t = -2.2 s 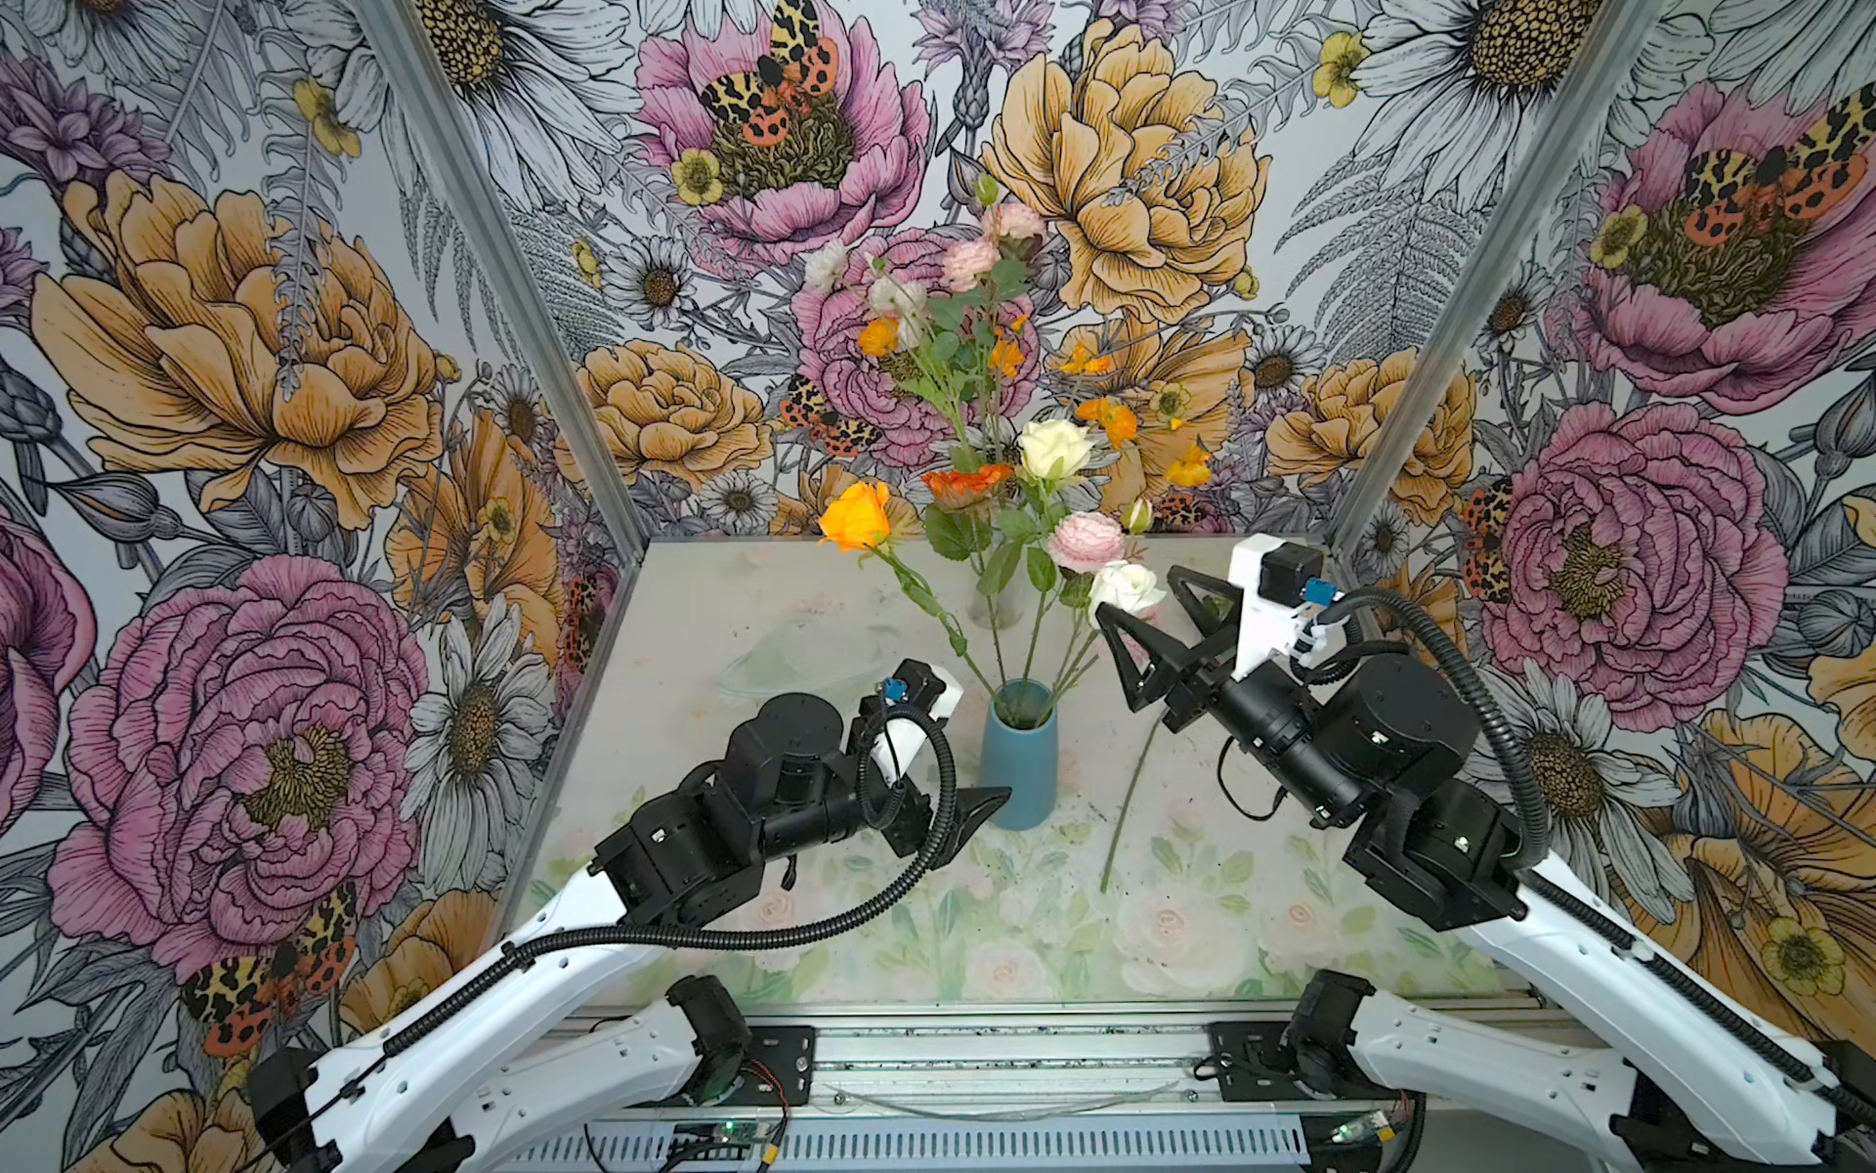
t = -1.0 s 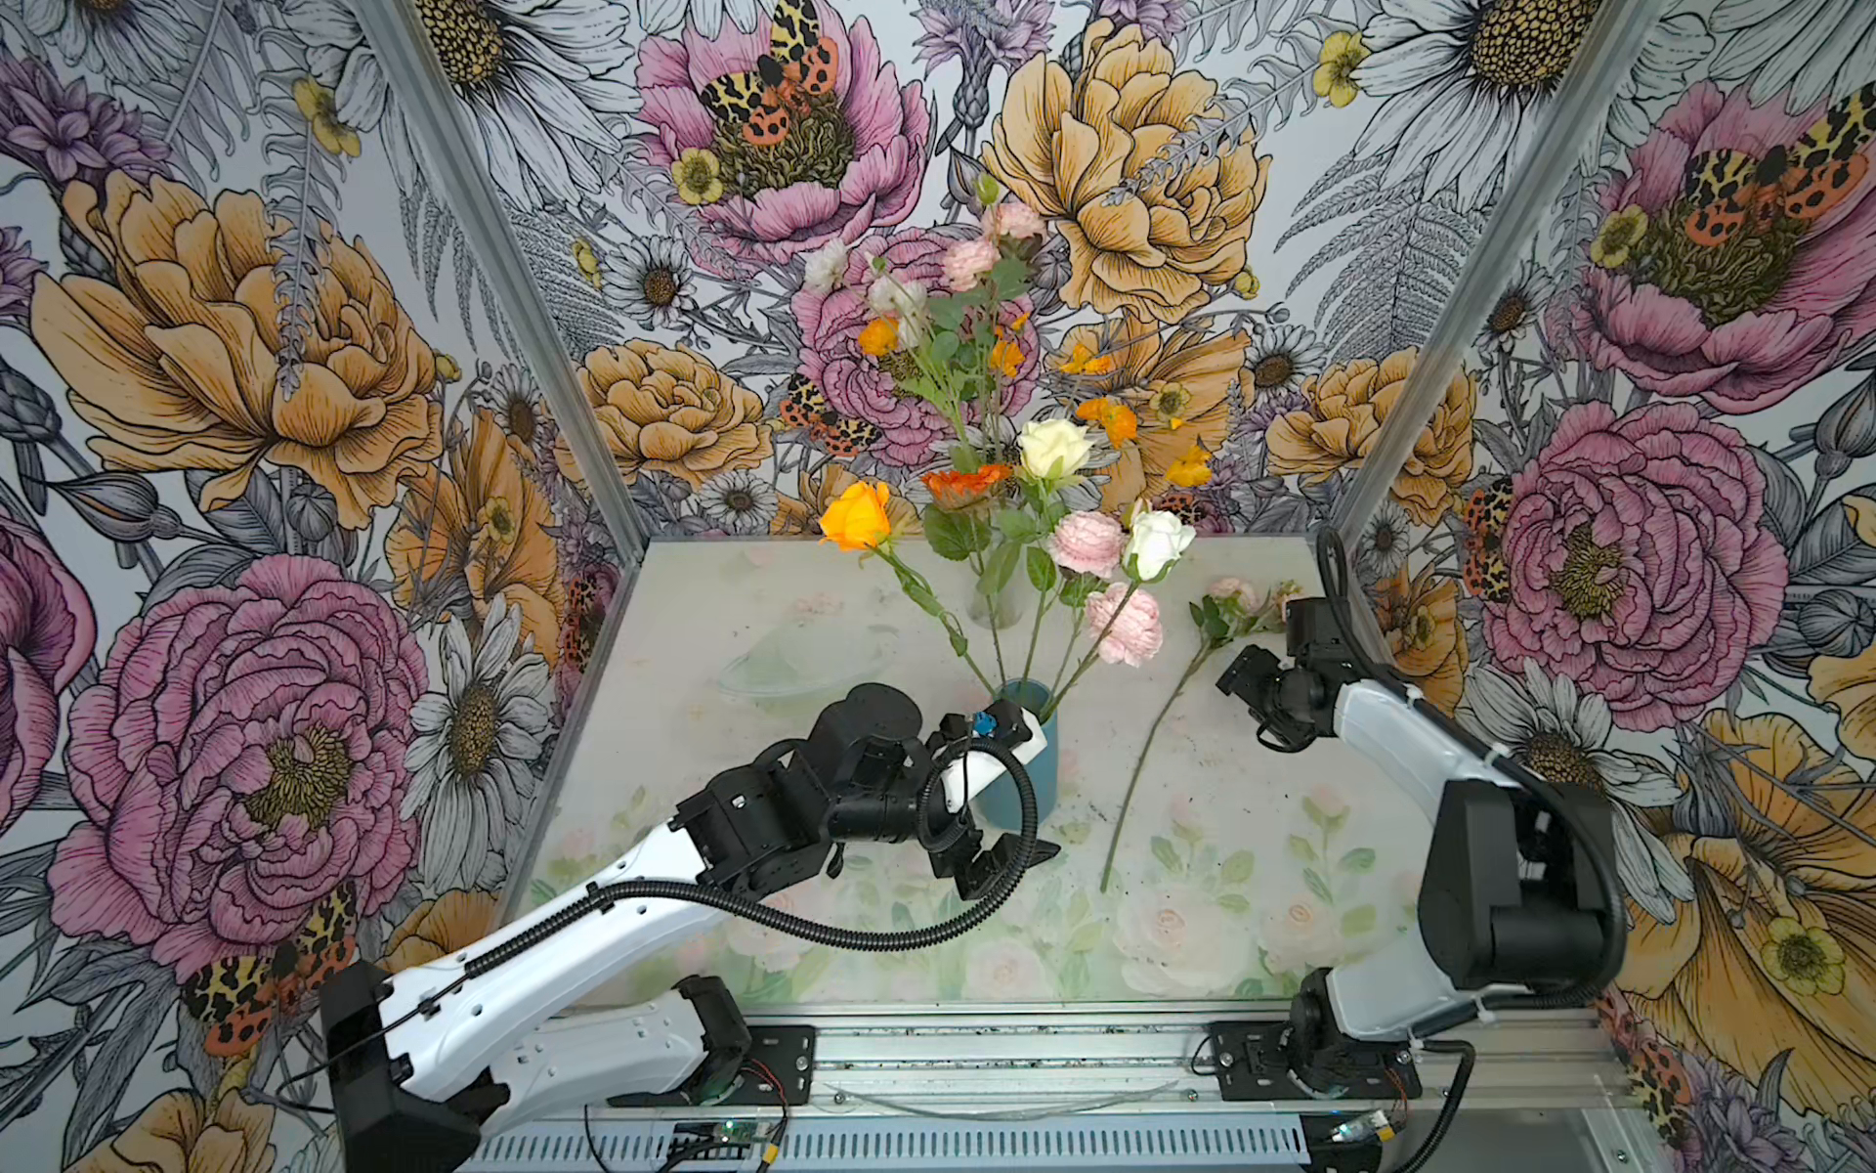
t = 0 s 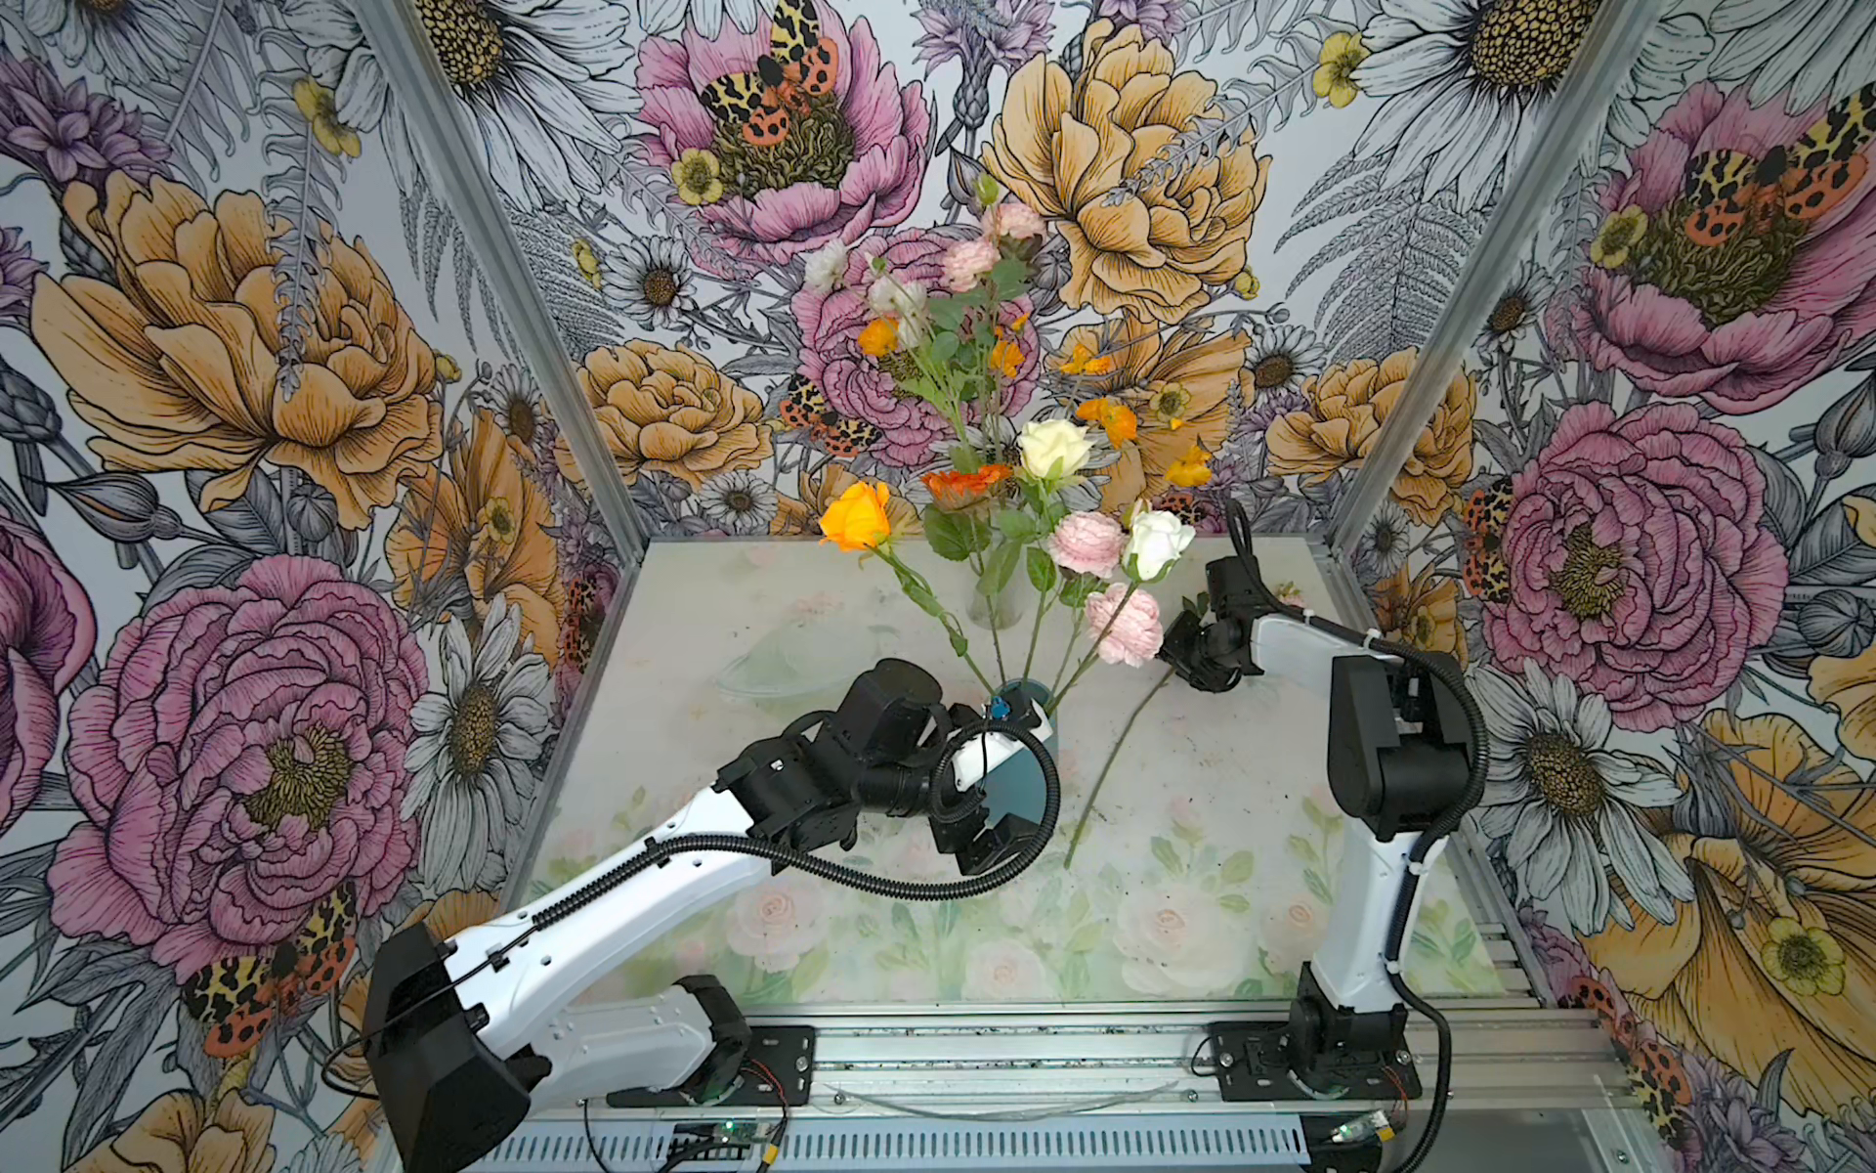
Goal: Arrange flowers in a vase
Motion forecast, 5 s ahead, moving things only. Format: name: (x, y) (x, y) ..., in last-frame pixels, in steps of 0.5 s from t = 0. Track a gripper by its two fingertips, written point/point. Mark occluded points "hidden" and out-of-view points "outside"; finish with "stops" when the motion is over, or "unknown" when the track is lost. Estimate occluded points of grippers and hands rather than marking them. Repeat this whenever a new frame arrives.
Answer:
pink peony stem with bud: (1178, 669) (1172, 666) (1227, 604) (1421, 396) (1471, 339) (1422, 293) (1196, 379) (1075, 494) (1042, 562) (1062, 601) (1081, 632)
robot's left gripper: (1013, 753)/(1047, 835) (1008, 752)/(1041, 834) (1004, 744)/(1037, 830) (969, 742)/(1014, 826) (957, 765)/(1002, 843) (950, 773)/(995, 850) (945, 787)/(989, 864) (938, 790)/(983, 867) (922, 766)/(977, 835) (929, 755)/(987, 820) (931, 750)/(989, 816)
robot's right gripper: (1160, 651)/(1179, 668) (1153, 659)/(1169, 672) (1163, 664)/(1166, 666) (1309, 478)/(1314, 480) (1348, 428)/(1352, 427) (1185, 424)/(1187, 422) (1062, 481)/(1066, 479) (980, 629)/(984, 625) (994, 641)/(997, 638) (1003, 662)/(1018, 652) (987, 689)/(1047, 648)

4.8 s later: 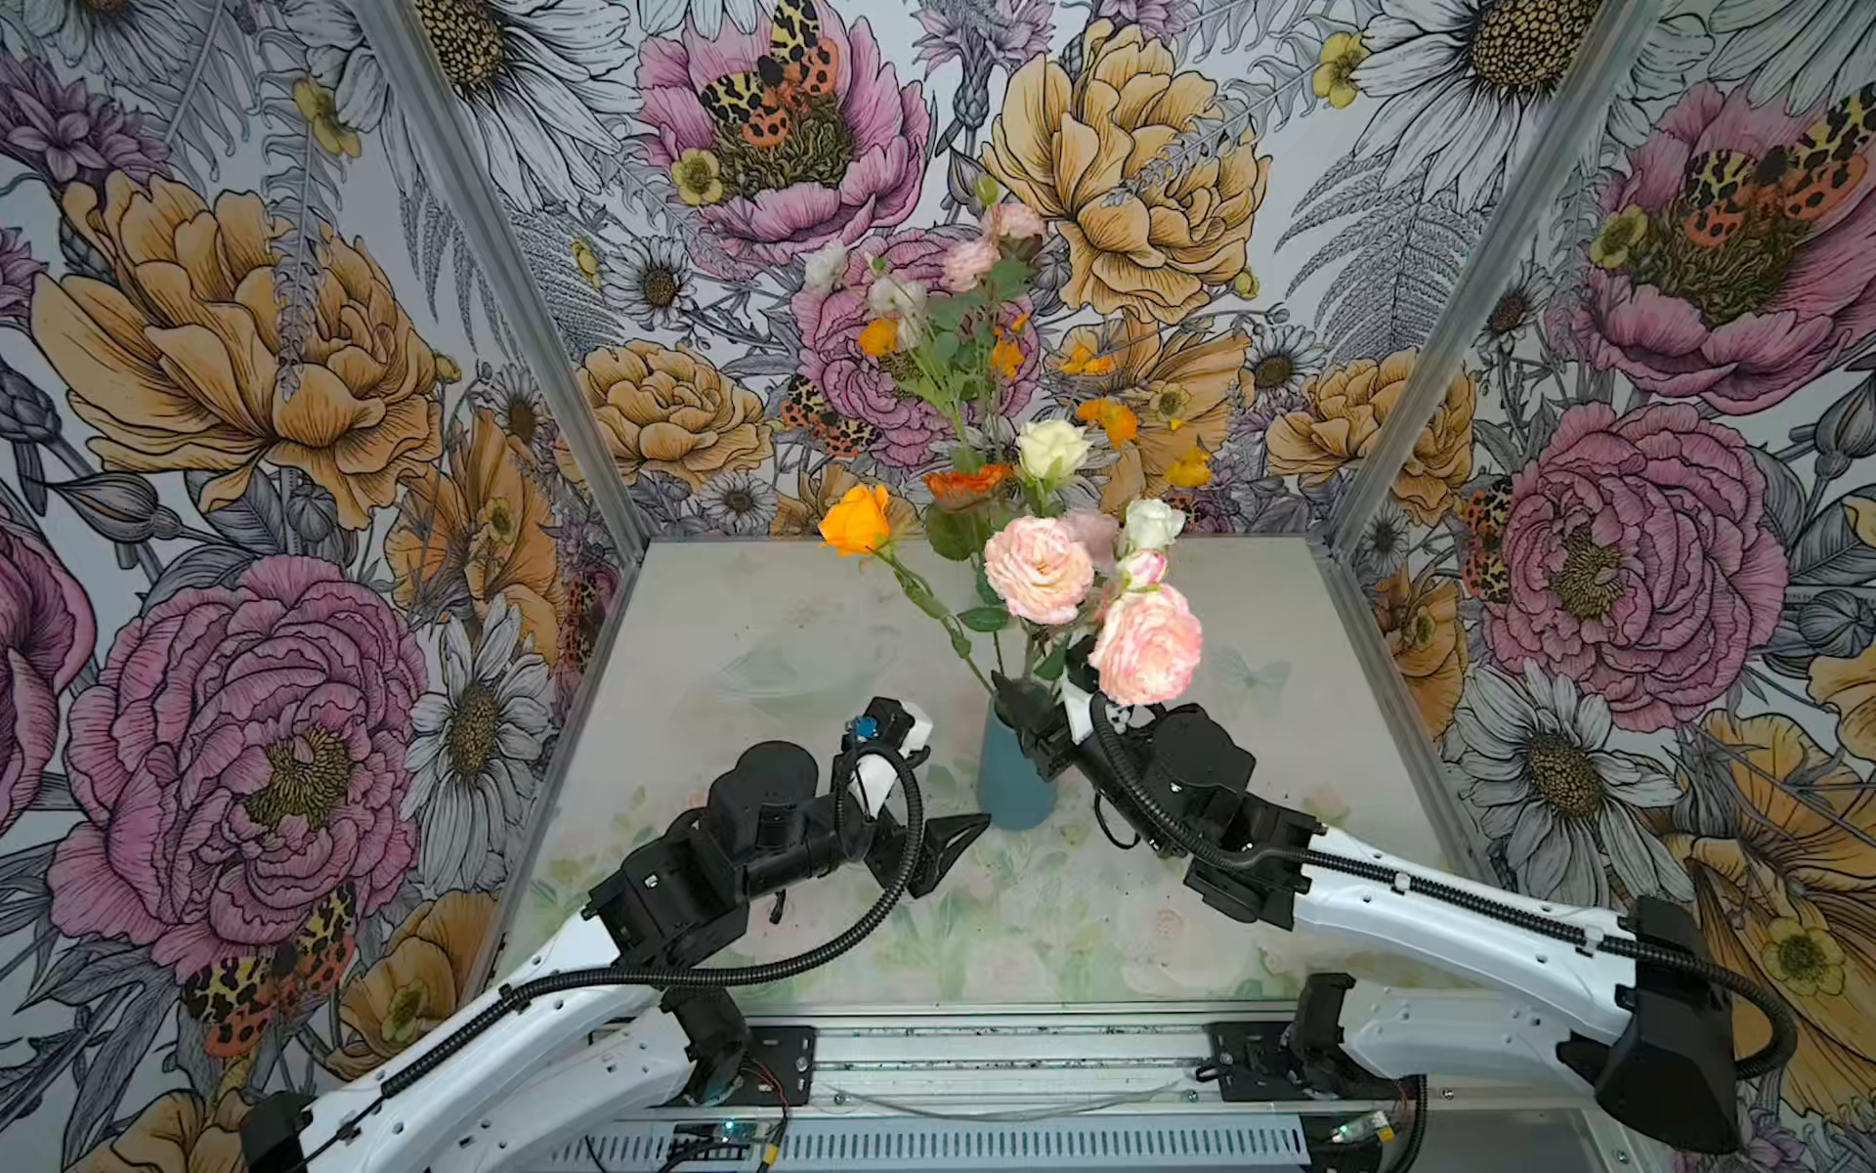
pink peony stem with bud: (1079, 628) (1085, 639) (1058, 674) (868, 724) (850, 721) (865, 733) (862, 733) (859, 730) (844, 748) (849, 727) (853, 707)
robot's left gripper: (930, 754)/(987, 819) (936, 750)/(993, 815) (937, 748)/(995, 813) (940, 759)/(998, 821) (971, 732)/(1029, 790) (989, 698)/(1046, 752) (1004, 698)/(1056, 749) stops
robot's right gripper: (994, 675)/(1038, 645) (1000, 709)/(1073, 660) (1034, 751)/(1107, 701) (1074, 800)/(1146, 770) (1095, 797)/(1166, 771) (1080, 800)/(1149, 768) (1080, 788)/(1146, 758) (1073, 788)/(1138, 756) (1083, 770)/(1149, 743) (1091, 749)/(1157, 726) (1097, 742)/(1163, 721)

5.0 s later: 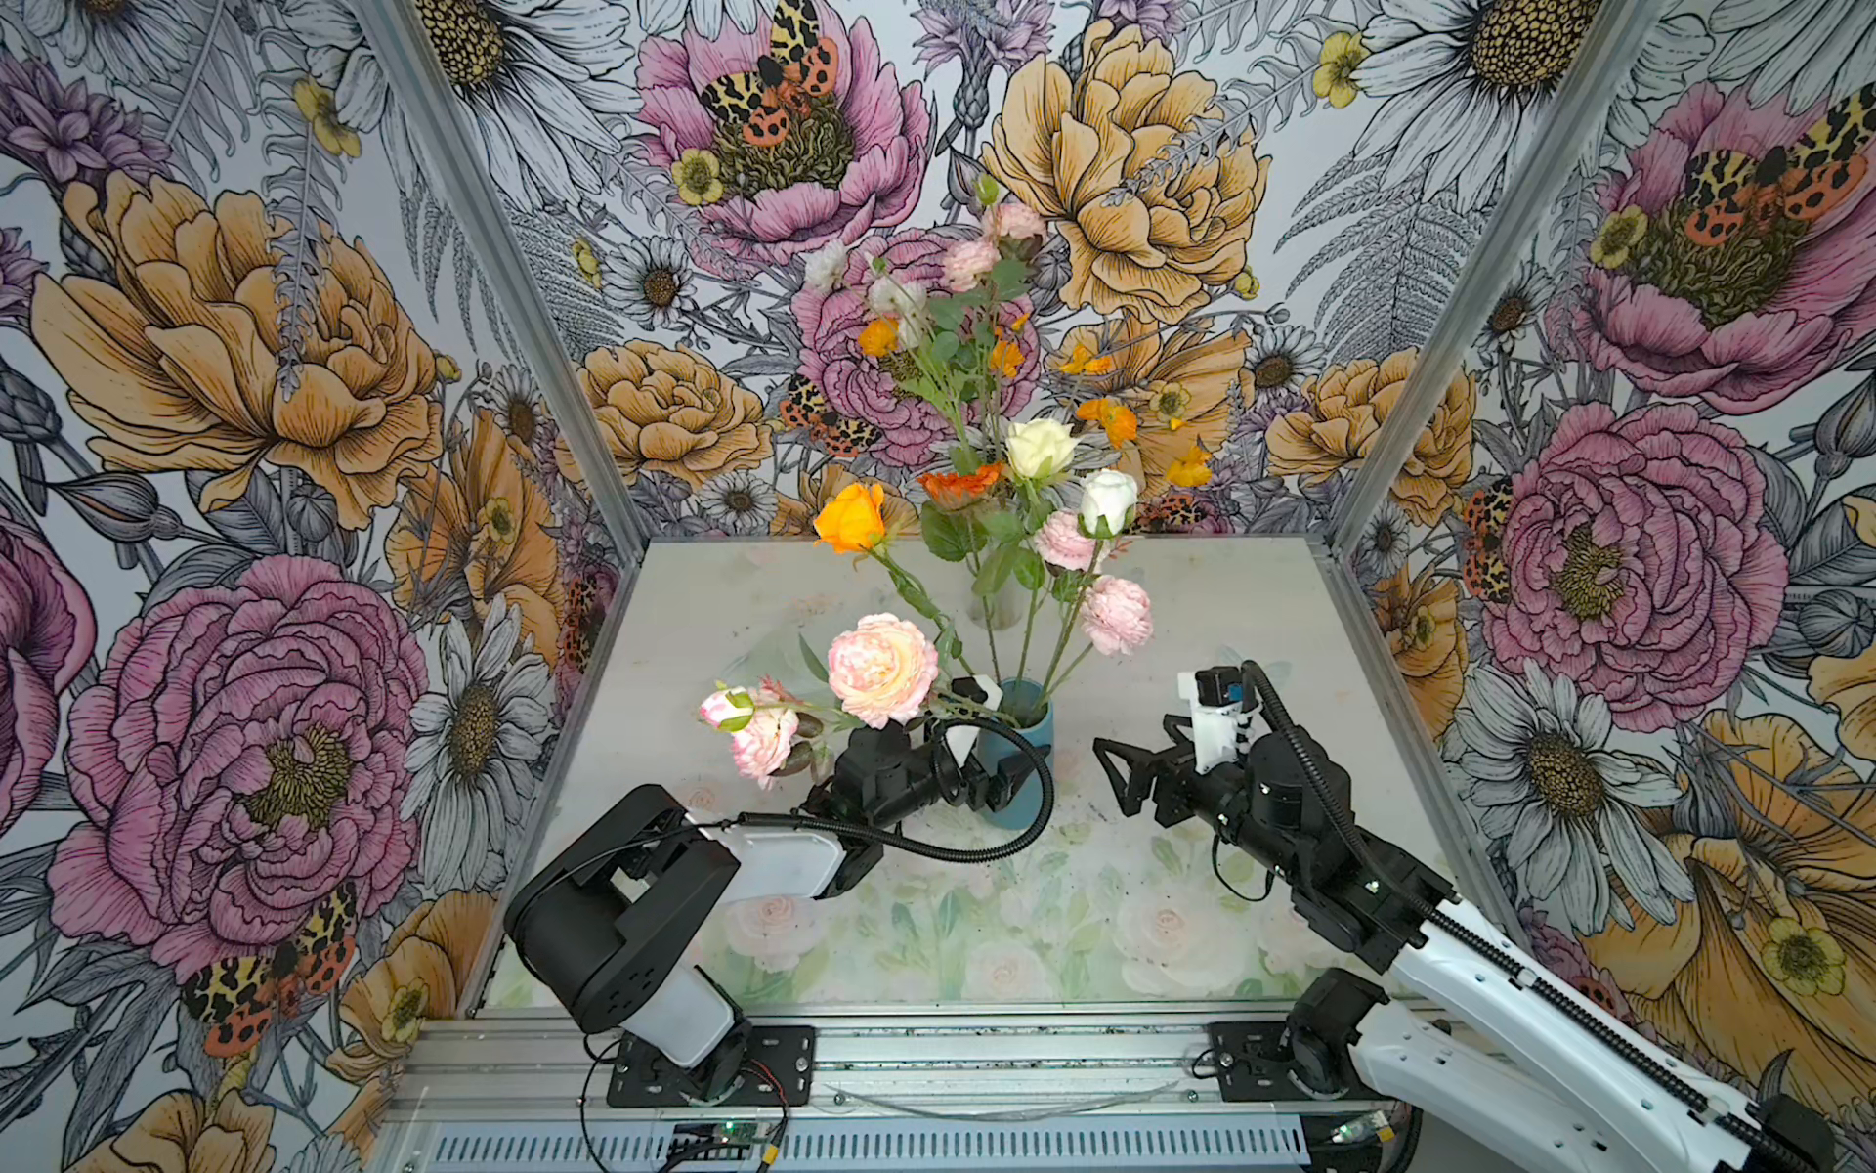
pink peony stem with bud: (853, 707) (818, 651) (747, 613) (699, 569) (691, 540) (718, 510) (729, 502) (745, 487) stops
blue vase: (1011, 754) (979, 710) (912, 645) (884, 587) (881, 569) (877, 562) stops
robot's left gripper: (1005, 697)/(1047, 747) (967, 653)/(1012, 697) (887, 588)/(939, 620) (840, 526)/(891, 547) (858, 517)/(904, 541) (852, 509)/(898, 532) (853, 517)/(898, 540) (855, 510)/(900, 532) (855, 508)/(900, 530) (850, 508)/(897, 529) (840, 486)/(897, 514)
robot's right gripper: (1097, 742)/(1163, 721) (1093, 736)/(1158, 714) (1071, 706)/(1134, 687) (1018, 643)/(1074, 622) stops

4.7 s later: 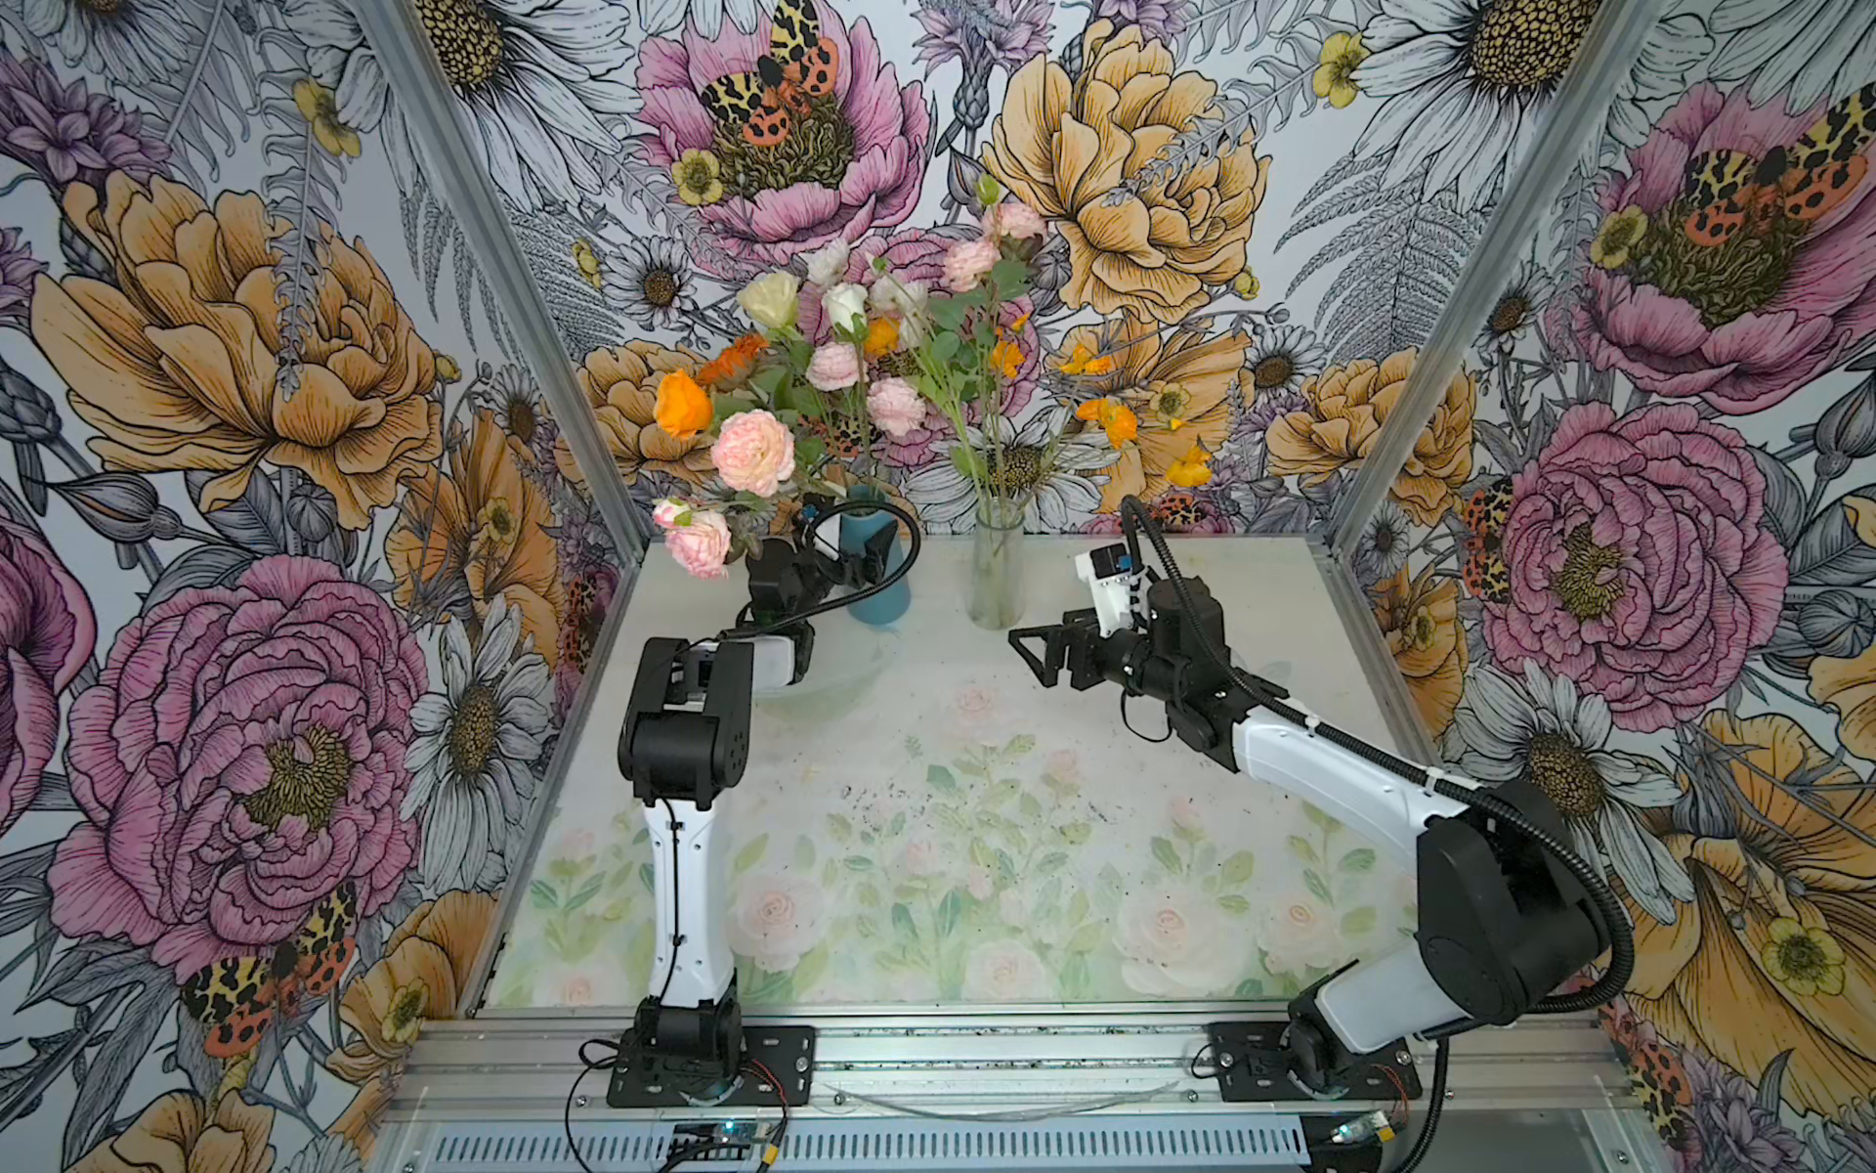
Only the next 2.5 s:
robot's left gripper: (846, 500)/(896, 523) (839, 484)/(896, 512) (819, 522)/(875, 544) (762, 599)/(831, 605) (704, 696)/(782, 686) (692, 676)/(768, 663)
robot's right gripper: (1013, 634)/(1064, 618) (1013, 633)/(1064, 617) (1020, 633)/(1071, 617) (1162, 600)/(1221, 618) (1247, 710)/(1323, 731) (1229, 702)/(1303, 712)

